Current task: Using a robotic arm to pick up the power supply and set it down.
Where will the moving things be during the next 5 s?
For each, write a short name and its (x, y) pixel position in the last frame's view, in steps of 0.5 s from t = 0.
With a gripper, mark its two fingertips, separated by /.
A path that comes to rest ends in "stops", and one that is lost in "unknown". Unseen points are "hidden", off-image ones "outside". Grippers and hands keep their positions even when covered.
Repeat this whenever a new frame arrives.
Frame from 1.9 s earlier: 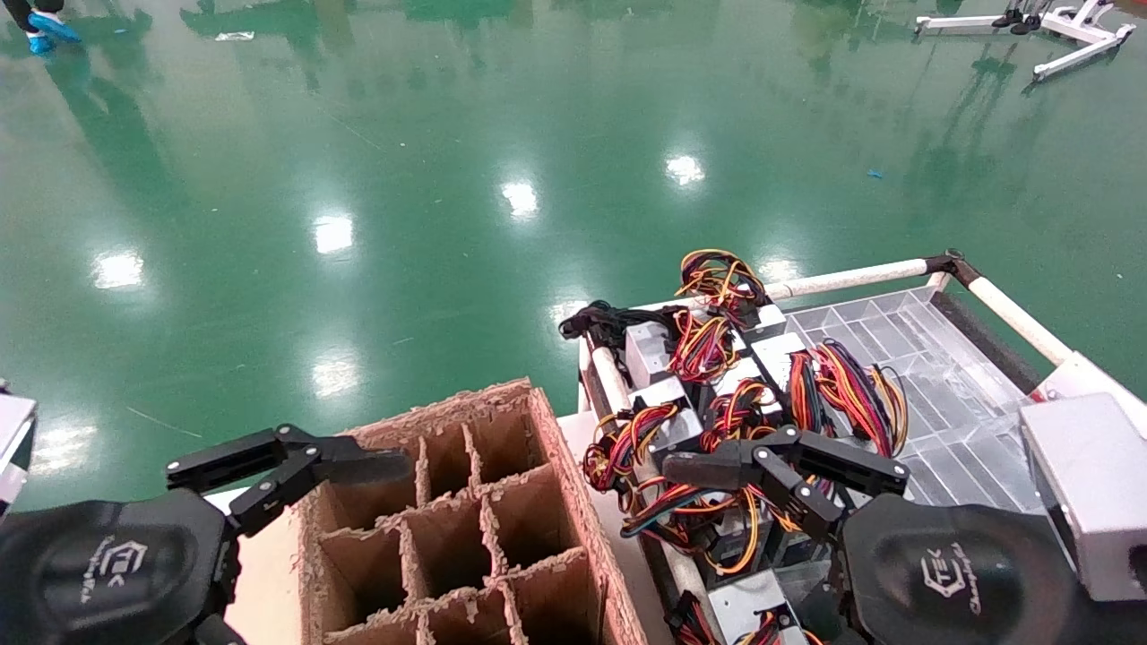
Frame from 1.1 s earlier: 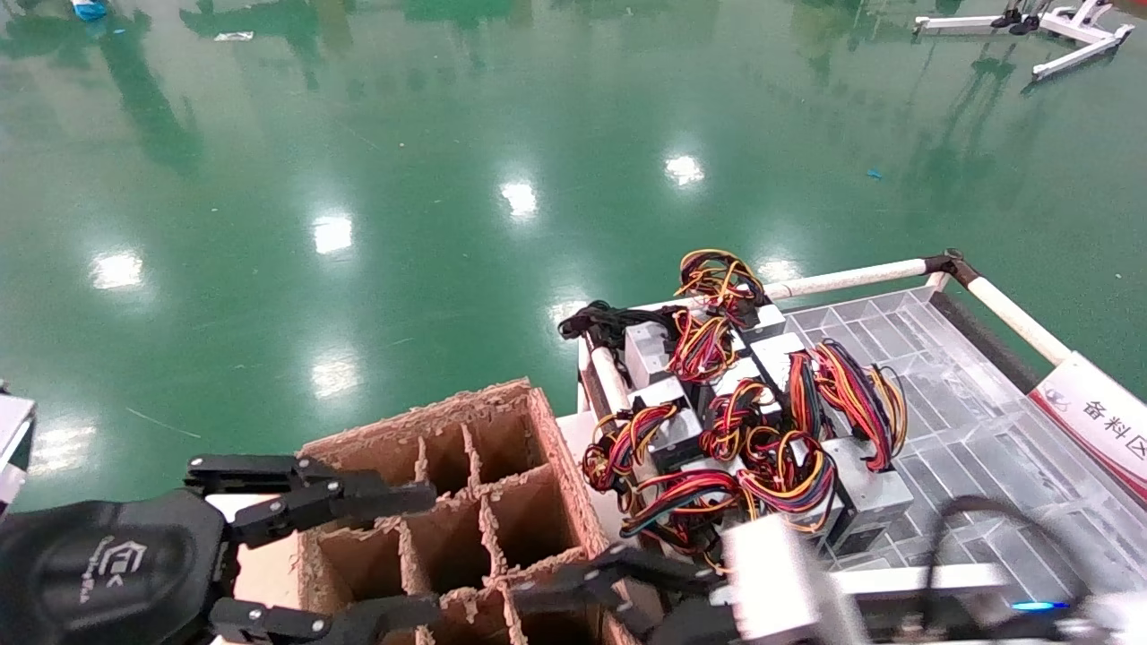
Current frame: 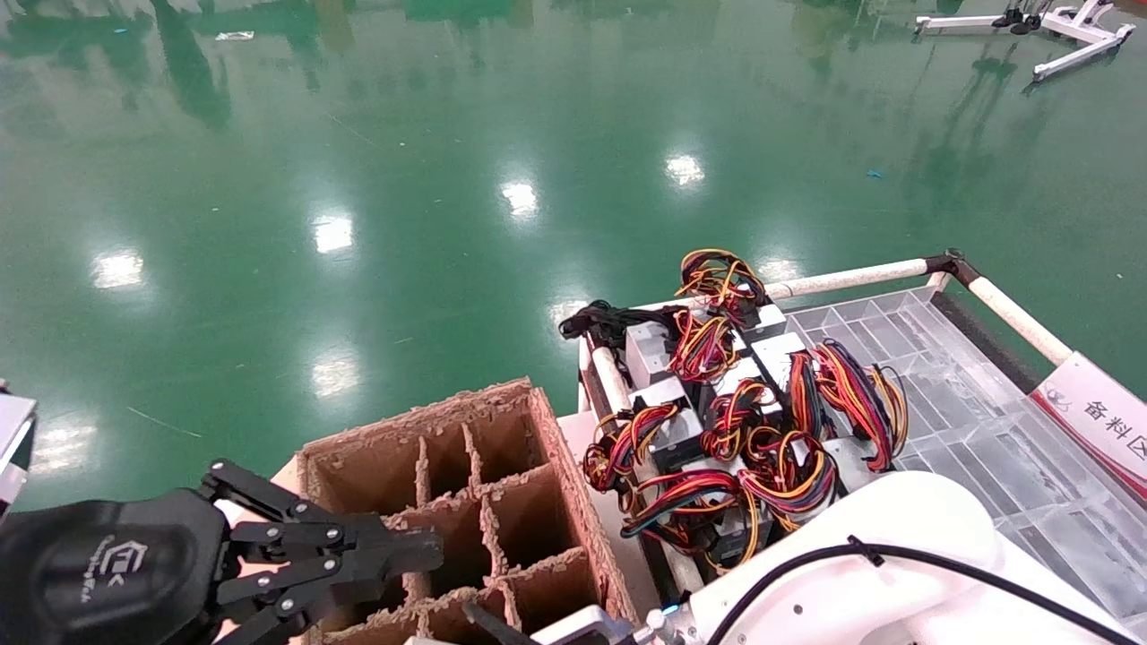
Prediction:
grey power supply with coloured cables: hidden hidden hidden hidden (398, 631) (636, 448) (900, 391) (1013, 430) (1065, 520) (1003, 532) (968, 525)
left gripper: (441, 543)/(443, 557) (441, 543)/(443, 557) (441, 512)/(444, 586) (424, 480)/(418, 635) (412, 462)/(387, 643) stops
right gripper: (394, 643)/(427, 643) (398, 643)/(409, 643) (401, 643)/(407, 643) (404, 643)/(410, 643) (398, 563)/(398, 580) (674, 319)/(667, 340) (950, 199)/(943, 220) (1134, 271)/(1127, 290) (1145, 374)/(1145, 394) (1084, 428)/(1077, 445) (1042, 442)/(1031, 457)

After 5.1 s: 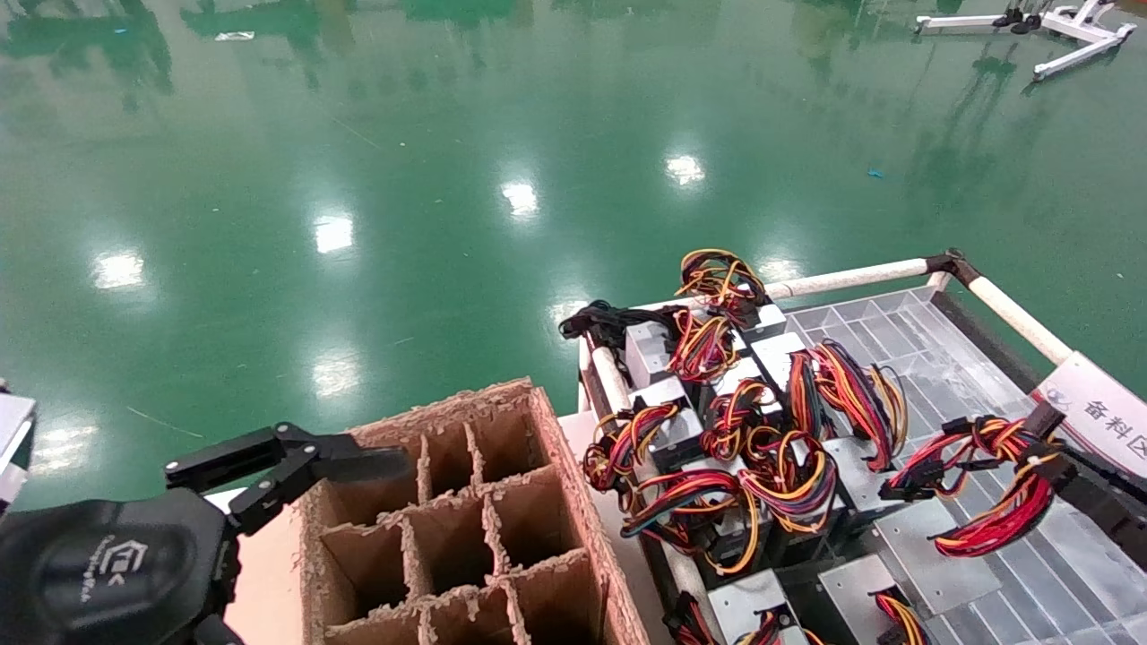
grey power supply with coloured cables: (962, 523) (966, 521) (970, 523) (973, 537) (989, 537) (943, 525) (982, 546) (930, 511) (954, 543) (922, 513) (924, 546)
right gripper: (1034, 443)/(1023, 457) (1059, 444)/(1048, 458) (1083, 451)/(1071, 465) (1103, 475)/(1089, 486) (1125, 457)/(1111, 469) (1045, 450)/(1029, 457) (1100, 484)/(1082, 491) (1013, 398)/(997, 403) (1066, 480)/(1048, 484) (982, 421)/(967, 429) (953, 469)/(941, 480)

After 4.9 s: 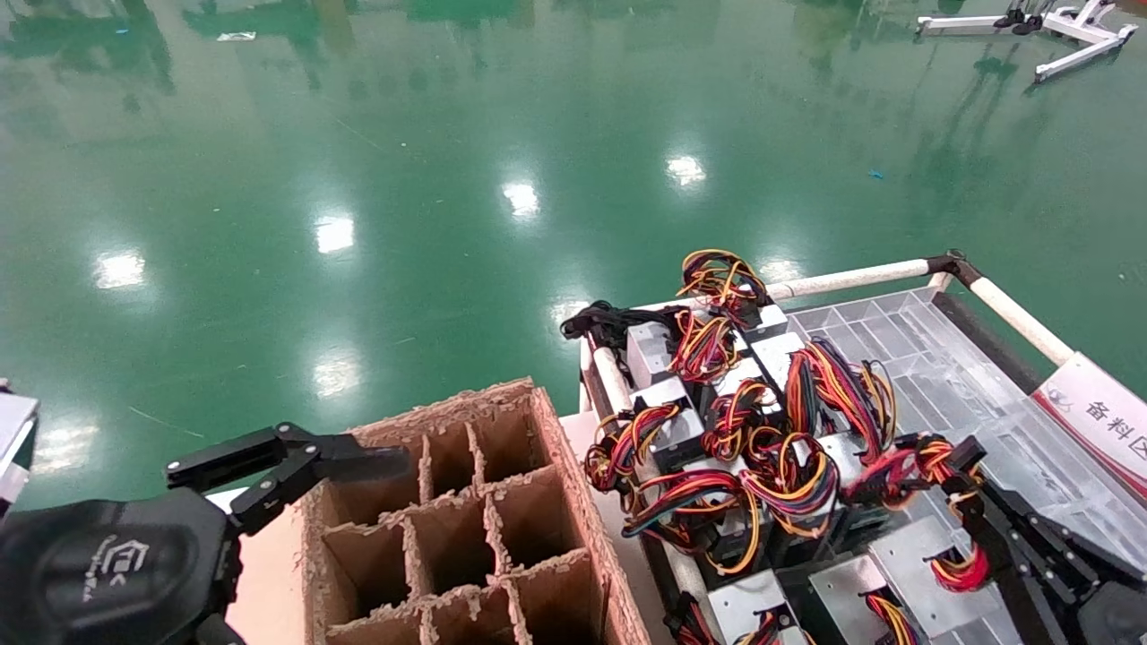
grey power supply with coloured cables: (923, 546) (926, 544) (923, 536) (913, 532) (906, 544) (899, 537) (912, 527) (958, 532) (968, 528) (945, 506) (934, 499)
right gripper: (955, 469)/(943, 480) (944, 467)/(936, 480) (922, 454)/(918, 469) (898, 444)/(895, 462) (893, 467)/(893, 485) (881, 452)/(881, 470) (930, 436)/(927, 452) (1030, 441)/(1026, 457) (1037, 427)/(1034, 443) (1002, 394)/(998, 412) (996, 386)/(992, 402)

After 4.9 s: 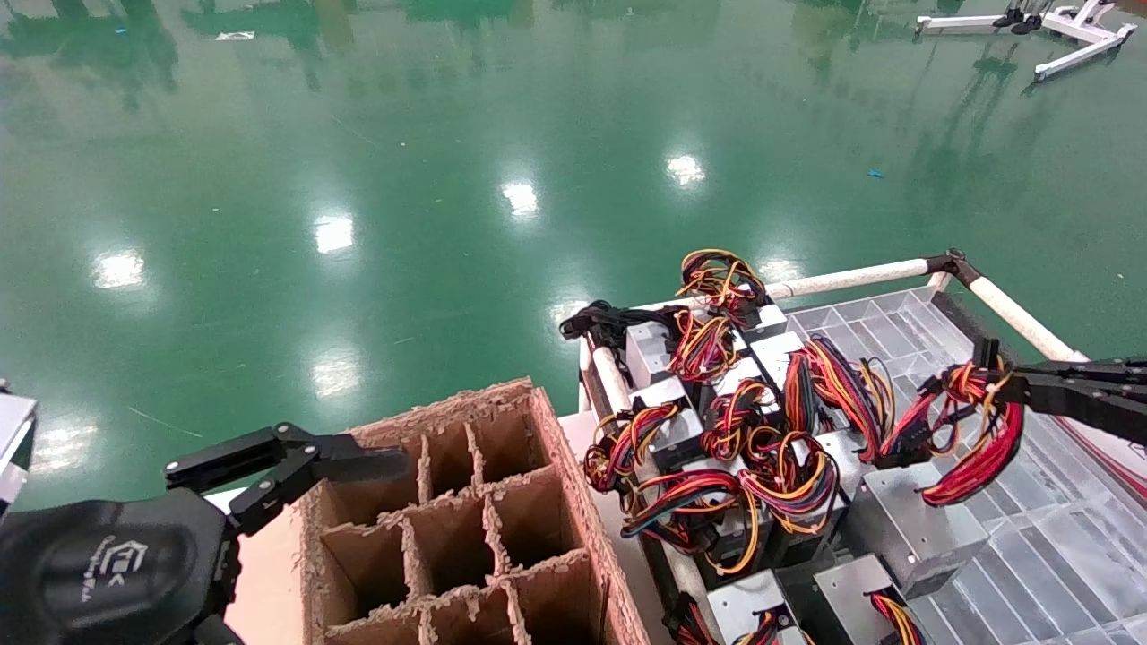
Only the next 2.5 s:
grey power supply with coloured cables: (928, 489) (957, 537) (997, 575) (970, 564) (944, 552) (939, 552)
right gripper: (991, 373)/(987, 389) (1016, 437)/(1013, 453) (1115, 486)/(1111, 503) (1097, 495)/(1084, 514) (1079, 505)/(1057, 525) (1106, 503)/(1065, 539)

